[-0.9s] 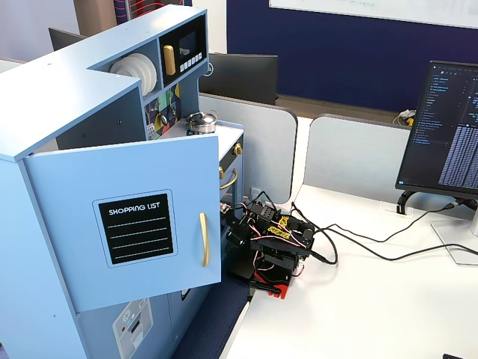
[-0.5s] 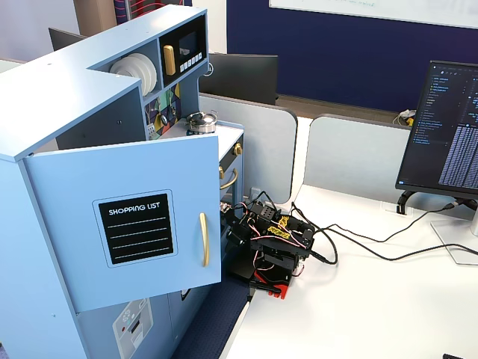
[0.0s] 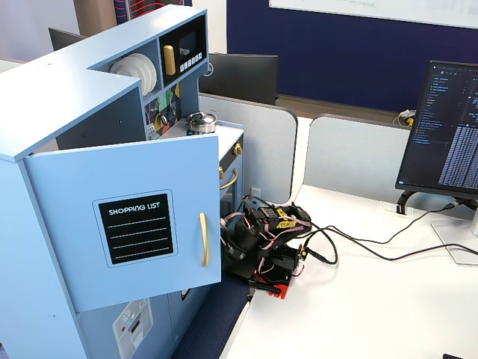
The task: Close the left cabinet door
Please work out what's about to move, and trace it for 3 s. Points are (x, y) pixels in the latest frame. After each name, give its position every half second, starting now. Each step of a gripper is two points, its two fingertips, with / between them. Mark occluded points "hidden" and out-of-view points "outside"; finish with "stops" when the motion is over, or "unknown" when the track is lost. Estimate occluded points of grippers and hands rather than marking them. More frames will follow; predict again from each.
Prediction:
blue cabinet door with shopping list: (134, 222) (134, 222) (132, 220) (123, 211) (105, 199) (98, 194) (98, 194)
black robot gripper: (216, 269)/(223, 276) (238, 304)/(249, 310) (215, 311)/(226, 319) (177, 287)/(184, 301) (163, 259)/(168, 270) (188, 248)/(191, 255) (220, 251)/(222, 255)

